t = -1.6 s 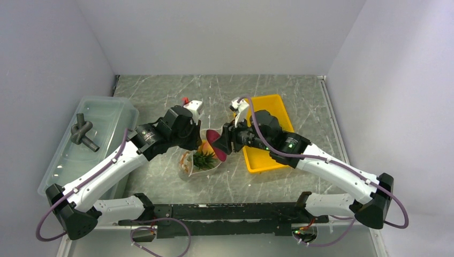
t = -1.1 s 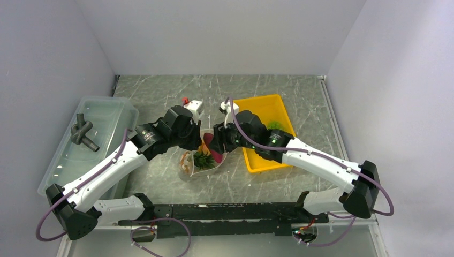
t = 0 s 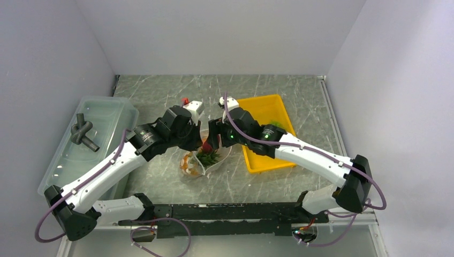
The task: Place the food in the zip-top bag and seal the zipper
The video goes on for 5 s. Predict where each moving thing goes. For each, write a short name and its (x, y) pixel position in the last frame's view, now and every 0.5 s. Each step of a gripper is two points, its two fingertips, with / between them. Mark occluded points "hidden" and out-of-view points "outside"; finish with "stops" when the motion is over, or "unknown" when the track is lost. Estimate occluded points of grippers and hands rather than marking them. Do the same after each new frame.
robot's right gripper: (208, 140)/(223, 135) (218, 131)/(233, 126) (236, 131)/(254, 125) (258, 123)/(277, 121) (263, 129)/(282, 126) (266, 133)/(284, 131) (269, 129)/(287, 128) (265, 132)/(282, 131) (265, 137)/(278, 136) (268, 135)/(273, 135) (265, 137)/(274, 137)

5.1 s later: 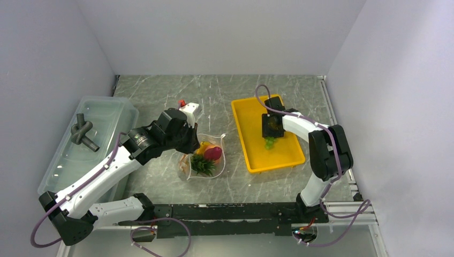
clear zip-top bag with white dots: (202, 157) (202, 157) (202, 157) (202, 156) (202, 155) (204, 153) (207, 150) (208, 148) (207, 150) stops
green grape bunch: (270, 136) (271, 134) (271, 129) (264, 124) (252, 124) (239, 129) (224, 137) (213, 143) (208, 144) (205, 147) (204, 149)
robot's left gripper: (199, 146)/(199, 146) (199, 146)/(199, 146) (199, 146)/(199, 146) (199, 146)/(199, 146) (201, 144)/(201, 144) (203, 140)/(203, 140) (203, 136)/(203, 136) (199, 133)/(199, 133) (199, 136)/(199, 136) stops
robot's right gripper: (265, 137)/(274, 137) (268, 136)/(271, 136) (271, 128)/(274, 128) (264, 122)/(267, 121) (251, 123)/(254, 122) (237, 130)/(239, 128) (221, 138)/(222, 137) (210, 142)/(213, 142) (205, 143)/(208, 143) (201, 146)/(206, 146) (200, 144)/(209, 144)

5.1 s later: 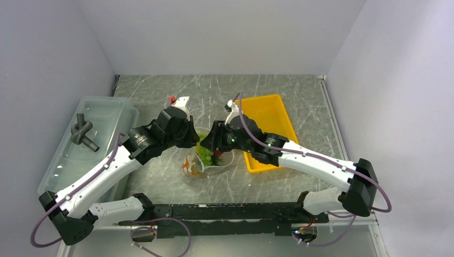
clear zip-top bag with white dots: (206, 153) (205, 153) (204, 153) (197, 152) (188, 151) (184, 151) (181, 152) (184, 154) (188, 156) (193, 158) (202, 160)
purple sweet potato: (216, 150) (216, 150) (214, 150) (207, 147) (197, 142) (194, 139) (191, 138) (192, 138) (193, 138) (194, 138) (197, 143)
green grape bunch: (204, 149) (202, 151) (201, 151) (194, 149) (184, 148) (181, 148) (179, 148) (181, 150) (184, 152) (187, 155) (196, 161)
toy pineapple: (201, 162) (201, 162) (201, 163) (194, 161) (184, 159) (182, 158) (179, 159) (184, 160) (190, 162) (196, 164) (206, 163)
orange-red peach: hidden (214, 148) (213, 147) (205, 144) (193, 141) (189, 139) (184, 139) (189, 149) (195, 161) (201, 172) (214, 174)
yellow toy fruit: hidden hidden hidden hidden (175, 153) (175, 154) (172, 155) (176, 162) (183, 169) (190, 177) (206, 178)
robot's left gripper: (199, 138)/(199, 138) (198, 138)/(198, 138) (197, 137)/(197, 137) (188, 134)/(188, 134) (177, 136)/(177, 136) (175, 135)/(175, 135) (173, 135)/(173, 135) (175, 136)/(175, 136) (177, 137)/(177, 137) (172, 137)/(181, 132) (170, 132)/(188, 126)
robot's right gripper: (201, 143)/(210, 143) (204, 141)/(213, 140) (214, 143)/(227, 139) (211, 160)/(223, 153) (196, 166)/(210, 158) (188, 162)/(203, 155) (185, 159)/(198, 154) (189, 155)/(193, 153) (193, 155)/(193, 155) (203, 158)/(204, 158) (214, 158)/(214, 158)

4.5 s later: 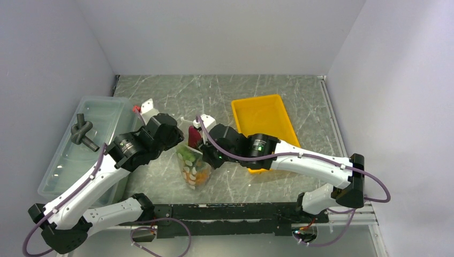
clear zip-top bag with white dots: (193, 158) (202, 160) (211, 162) (217, 163) (222, 156) (222, 170) (226, 170) (225, 168) (230, 167) (233, 163) (224, 157)
purple sweet potato: (194, 138) (198, 144) (201, 149) (203, 153) (207, 146) (204, 165) (204, 166) (203, 165) (207, 167) (212, 167) (210, 163)
green grape bunch: (187, 155) (197, 161) (207, 167) (214, 171) (219, 165) (220, 179) (222, 179) (222, 177) (226, 176) (230, 174) (226, 168)
toy pineapple: (196, 164) (206, 163) (216, 161) (223, 160) (227, 154) (226, 167) (227, 166) (226, 165) (228, 162) (230, 157) (222, 151)
orange-red peach: (201, 173) (214, 174) (227, 175) (237, 175) (243, 168) (244, 178) (246, 178) (246, 176) (252, 171) (255, 164) (241, 155)
yellow toy fruit: (190, 177) (206, 178) (222, 179) (234, 180) (240, 173) hidden hidden hidden hidden hidden hidden
robot's left gripper: (172, 137)/(181, 132) (170, 132)/(188, 126) (173, 128)/(192, 129) (170, 136)/(185, 144) (177, 149)/(187, 160) (174, 144)/(187, 159) (183, 159)/(188, 181) (190, 161)/(194, 182) (197, 168)/(198, 178) (199, 173)/(199, 173) (202, 168)/(202, 168)
robot's right gripper: (204, 158)/(204, 158) (214, 158)/(214, 158) (224, 154)/(224, 154) (226, 153)/(226, 153) (231, 145)/(231, 145) (232, 154)/(232, 154) (233, 153)/(233, 153) (232, 152)/(232, 152) (231, 150)/(231, 150) (230, 144)/(230, 144) (227, 137)/(227, 136)

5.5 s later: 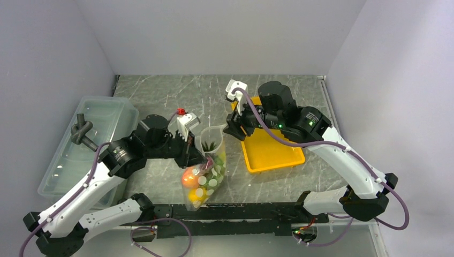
clear zip-top bag with white dots: (204, 168) (202, 145) (200, 147) (195, 150) (194, 153) (196, 155) (196, 155) (197, 156) (199, 159) (214, 166) (209, 171)
purple sweet potato: (204, 166) (201, 143) (192, 145) (187, 148) (187, 152) (188, 153) (189, 153) (191, 153) (196, 153) (211, 159) (211, 166)
green grape bunch: (215, 173) (212, 146) (205, 143) (199, 145) (199, 147) (201, 149) (201, 150) (199, 150) (196, 149) (211, 157) (210, 162)
toy pineapple: (207, 157) (199, 139) (193, 145) (186, 152) (183, 157) (184, 159) (184, 160) (184, 161) (187, 163) (201, 167) (202, 180)
orange-red peach: (192, 177) (197, 161) (198, 159) (195, 161) (197, 165) (198, 165) (199, 166) (200, 165) (203, 170) (220, 178) (228, 177)
yellow toy fruit: (198, 195) (208, 170) (212, 165) (209, 165) (210, 166) (213, 167) (214, 168) (214, 168) (217, 173) (236, 180) (241, 172)
robot's left gripper: (206, 160)/(206, 160) (202, 143)/(202, 143) (197, 134)/(197, 134) (190, 138)/(190, 138) (191, 140)/(191, 140) (193, 141)/(193, 141) (194, 142)/(194, 142) (195, 141)/(195, 141) (189, 143)/(195, 134) (193, 132)/(206, 129) (205, 136)/(213, 148)
robot's right gripper: (224, 130)/(230, 118) (222, 130)/(231, 119) (209, 150)/(216, 137) (203, 154)/(209, 140) (198, 155)/(204, 139) (195, 153)/(201, 138) (195, 153)/(196, 147) (197, 147)/(197, 146) (204, 146)/(204, 145) (210, 149)/(210, 148) (220, 151)/(220, 151)

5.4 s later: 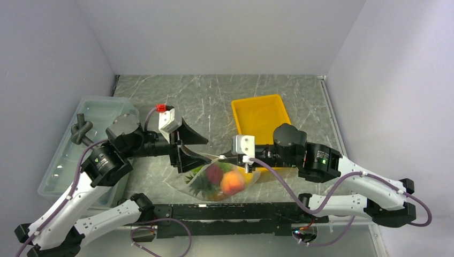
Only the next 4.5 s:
clear zip-top bag with white dots: (212, 177) (213, 177) (214, 179) (213, 182) (208, 183) (202, 185) (200, 185) (200, 186) (202, 188) (204, 187)
purple sweet potato: (214, 174) (211, 172) (209, 174) (206, 177) (202, 179) (198, 180) stops
toy pineapple: (206, 186) (204, 186) (202, 188) (200, 191) (197, 193) (194, 196) stops
orange-red peach: (233, 182) (230, 182) (230, 185) (229, 187) (226, 188) (224, 186) (221, 186) stops
yellow toy fruit: (245, 175) (244, 175) (244, 177) (242, 179) (240, 181) (237, 181) (233, 177) (233, 180) stops
robot's left gripper: (208, 141)/(211, 160) (214, 147)/(213, 165) (212, 156)/(211, 169) (211, 163)/(211, 163) (207, 166)/(207, 166) (205, 166)/(205, 166) (202, 166)/(202, 166) (203, 168)/(203, 168) stops
robot's right gripper: (219, 158)/(219, 157) (213, 158)/(213, 158) (215, 157)/(215, 157) (216, 158)/(216, 157) (224, 173)/(223, 153) (221, 173)/(221, 158) (224, 171)/(224, 164) (221, 170)/(220, 150) (211, 168)/(210, 153) (209, 166)/(208, 162)

